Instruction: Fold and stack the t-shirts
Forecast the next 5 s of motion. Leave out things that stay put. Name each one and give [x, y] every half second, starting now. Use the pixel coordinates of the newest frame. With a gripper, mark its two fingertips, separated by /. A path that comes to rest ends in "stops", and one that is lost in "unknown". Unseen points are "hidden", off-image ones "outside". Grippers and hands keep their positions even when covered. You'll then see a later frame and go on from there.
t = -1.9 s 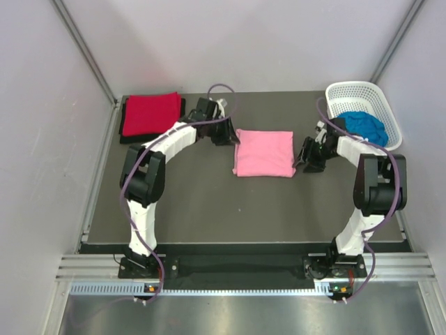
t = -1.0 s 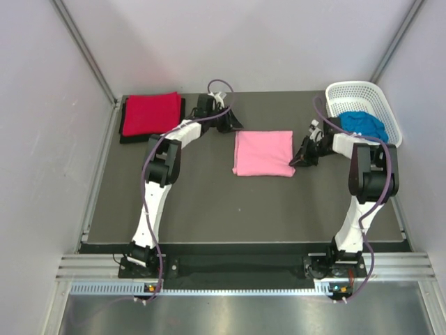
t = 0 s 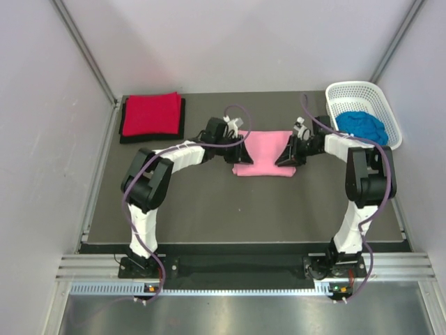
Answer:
folded pink t-shirt: [264, 154] [264, 154] [264, 154] [264, 154] [264, 154] [264, 154] [264, 154] [264, 154] [264, 154] [263, 154] [242, 145]
robot's left gripper: [249, 162]/[252, 162] [241, 169]/[244, 168] [246, 168]/[249, 167] [233, 164]/[236, 163] [225, 151]/[230, 149] [227, 146]/[234, 144] [234, 150]/[240, 148] [238, 147]/[246, 145] [240, 147]/[247, 145] [247, 150]/[247, 150] [233, 144]/[233, 144]
robot's right gripper: [276, 164]/[278, 165] [280, 165]/[282, 166] [265, 167]/[266, 168] [273, 160]/[274, 161] [288, 166]/[289, 167] [292, 146]/[299, 150] [284, 144]/[291, 148] stops

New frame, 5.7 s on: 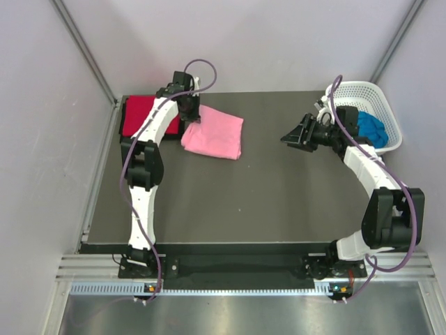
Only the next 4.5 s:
folded pink t-shirt: [213, 133] [190, 121] [171, 109] [161, 104] [156, 107] stops
robot's left gripper: [198, 122]/[198, 122] [174, 111]/[174, 111] [162, 94]/[162, 94] [139, 90]/[139, 90] [131, 103]/[142, 103] [168, 105]/[177, 104] [183, 121]/[190, 120] [229, 150]/[235, 150] [209, 160]/[226, 166] [204, 158]/[222, 165]
robot's right gripper: [281, 140]/[287, 144] [278, 138]/[284, 142] [277, 137]/[283, 142] [277, 138]/[283, 142] [277, 139]/[284, 143] [270, 143]/[277, 147] [272, 142]/[280, 145] [279, 150]/[291, 152] [289, 164]/[308, 165] [289, 166]/[309, 168]

